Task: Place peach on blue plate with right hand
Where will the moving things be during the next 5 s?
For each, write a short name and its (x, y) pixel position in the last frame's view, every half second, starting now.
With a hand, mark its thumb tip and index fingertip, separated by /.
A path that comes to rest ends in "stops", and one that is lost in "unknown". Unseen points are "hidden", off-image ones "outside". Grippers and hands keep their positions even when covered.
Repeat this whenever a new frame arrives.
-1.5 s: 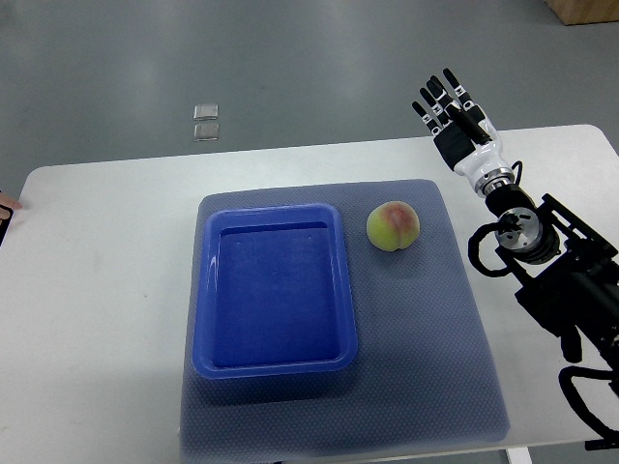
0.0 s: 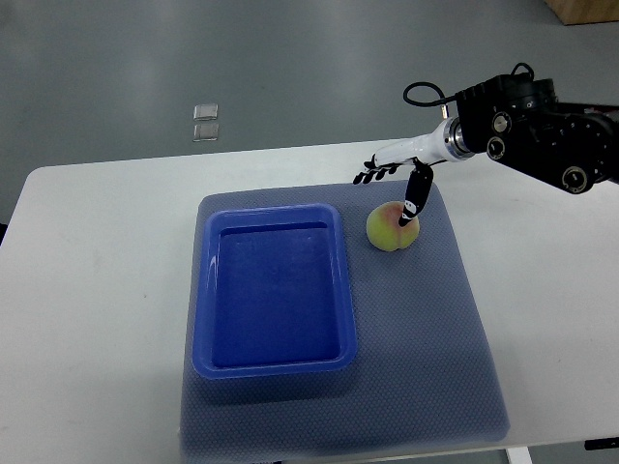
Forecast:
yellow-red peach: (393, 226) (393, 226) (393, 226) (396, 174) (371, 112) (244, 184) (237, 222) (262, 252) (275, 273) stops
black and white five-fingered robot hand: (402, 223)/(355, 182) (399, 243)/(354, 200) (396, 254)/(357, 219) (395, 203)/(364, 175) (374, 149)/(329, 118) (248, 217)/(206, 189) (244, 252)/(201, 222) (270, 279)/(227, 245) (287, 297)/(238, 249) (257, 184)/(220, 119) (410, 76)/(400, 27)

